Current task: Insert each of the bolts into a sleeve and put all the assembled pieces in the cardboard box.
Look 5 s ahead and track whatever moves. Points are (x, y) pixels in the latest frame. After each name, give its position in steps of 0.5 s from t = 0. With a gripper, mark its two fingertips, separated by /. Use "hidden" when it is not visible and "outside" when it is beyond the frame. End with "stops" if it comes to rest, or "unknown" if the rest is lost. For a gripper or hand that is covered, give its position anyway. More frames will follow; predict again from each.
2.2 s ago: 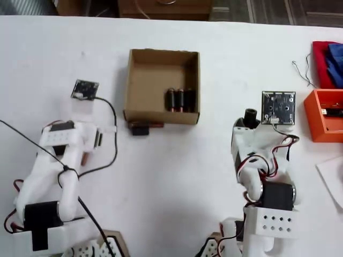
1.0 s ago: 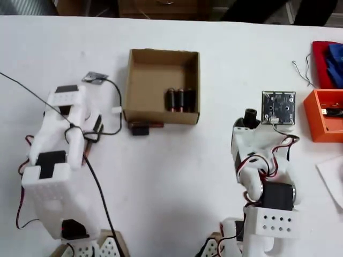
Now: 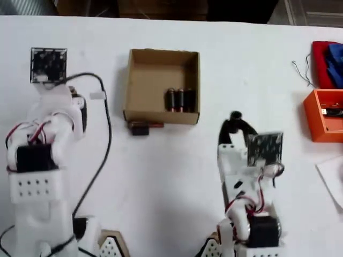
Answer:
copper-coloured bolt: (72, 99) (92, 69) (106, 60) (137, 52) (163, 47) (184, 46) (189, 45) (192, 51) (200, 56) (199, 69) (192, 78)
black sleeve: (235, 122) (205, 106) (193, 99) (193, 96) hidden hidden hidden hidden hidden hidden hidden
left gripper: (68, 95)/(77, 96) (86, 65)/(97, 65) (98, 55)/(110, 55) (134, 42)/(147, 44) (161, 37)/(174, 40) (181, 37)/(195, 41) (186, 35)/(200, 40) (189, 43)/(203, 48) (196, 47)/(210, 52) (195, 62)/(208, 67) (186, 72)/(198, 78)
right gripper: (228, 122)/(241, 122) (198, 106)/(212, 104) (185, 98)/(201, 94) (184, 96)/(200, 92) (185, 94)/(202, 89) (189, 91)/(205, 87) (186, 93)/(203, 89) (186, 94)/(203, 89) (188, 93)/(204, 89) (188, 93)/(203, 89) (185, 95)/(200, 90)

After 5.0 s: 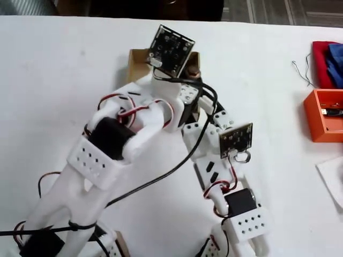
copper-coloured bolt: (192, 78) (191, 84) (193, 90) (192, 92) hidden hidden hidden hidden hidden hidden hidden
left gripper: (186, 72)/(198, 78) (183, 77)/(197, 84) (154, 77)/(172, 86) (106, 84)/(124, 91) (86, 112)/(103, 117) (66, 141)/(81, 142) (55, 158)/(68, 158) stops
right gripper: (185, 95)/(200, 90) (185, 95)/(200, 90) (186, 95)/(200, 91) (183, 95)/(197, 92) (177, 94)/(191, 92) (172, 93)/(185, 91) (167, 93)/(180, 92) (163, 95)/(176, 94) (158, 97)/(170, 96) (154, 99)/(166, 98) (153, 99)/(166, 98)

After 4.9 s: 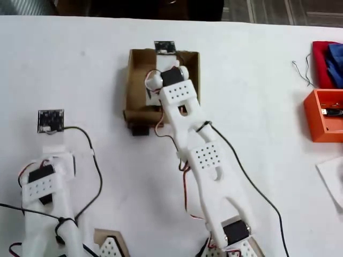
left gripper: (55, 158)/(68, 158) (55, 158)/(68, 158) (55, 158)/(68, 158) (55, 158)/(68, 158) (55, 158)/(68, 158) (52, 159)/(65, 158) (40, 165)/(52, 160) (35, 168)/(47, 161) stops
right gripper: (154, 99)/(166, 98) (152, 99)/(167, 97) (155, 88)/(170, 86) (148, 91)/(163, 89) (142, 97)/(156, 91) (147, 134)/(154, 122) (140, 137)/(143, 124) stops

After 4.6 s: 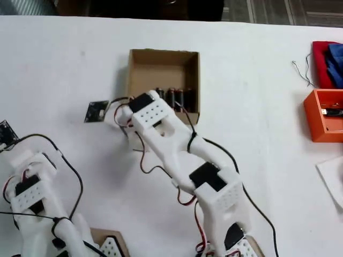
left gripper: (35, 168)/(47, 161) (35, 168)/(47, 161) (35, 168)/(47, 161) (35, 168)/(47, 161) (35, 168)/(47, 161) (35, 168)/(47, 161) (35, 168)/(47, 161) (35, 168)/(47, 161) (35, 168)/(47, 161) (45, 163)/(57, 159) (66, 154)/(79, 153)
right gripper: (142, 136)/(143, 123) (141, 136)/(142, 124) (140, 137)/(141, 124) (138, 141)/(139, 127) (138, 140)/(140, 127) (140, 137)/(141, 126) (140, 137)/(141, 127) (139, 138)/(140, 128) (138, 137)/(139, 127) (176, 126)/(184, 119) (200, 120)/(212, 114)

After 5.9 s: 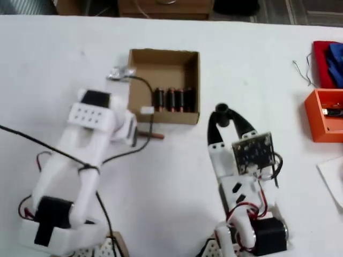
copper-coloured bolt: (145, 134) hidden hidden hidden hidden (145, 134) (145, 134) hidden hidden (143, 148) (135, 147)
left gripper: (115, 136)/(129, 138) (126, 135)/(139, 134) (136, 134)/(149, 130) (141, 135)/(154, 130) (141, 135)/(153, 127) (141, 135)/(153, 127) (140, 135)/(151, 126) (138, 139)/(148, 130) (137, 142)/(145, 134) (135, 145)/(142, 139) (127, 143)/(136, 139)

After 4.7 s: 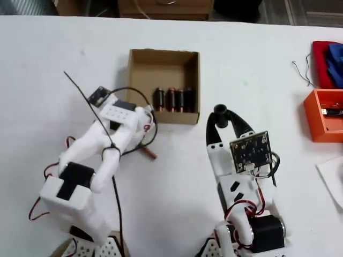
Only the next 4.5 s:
copper-coloured bolt: (143, 148) (135, 147) hidden hidden (74, 127) (78, 119) (91, 84) (106, 64) (150, 61) (179, 63)
black sleeve: (221, 116) (221, 116) (221, 116) (221, 116) (221, 116) (219, 115) (208, 108) (193, 107) (183, 109) hidden
left gripper: (135, 147)/(141, 141) (102, 137)/(111, 134) (66, 129)/(75, 129) (69, 129)/(80, 131) (71, 124)/(83, 127) (74, 116)/(84, 118) (87, 82)/(97, 83) (100, 61)/(111, 61) (140, 51)/(153, 51) (174, 51)/(189, 54)
right gripper: (212, 116)/(228, 114) (212, 116)/(228, 114) (212, 116)/(228, 114) (212, 116)/(228, 114) (212, 116)/(228, 114) (210, 115)/(226, 112) (200, 108)/(216, 104) (186, 108)/(201, 104) (175, 111)/(190, 106) (177, 109)/(192, 104)

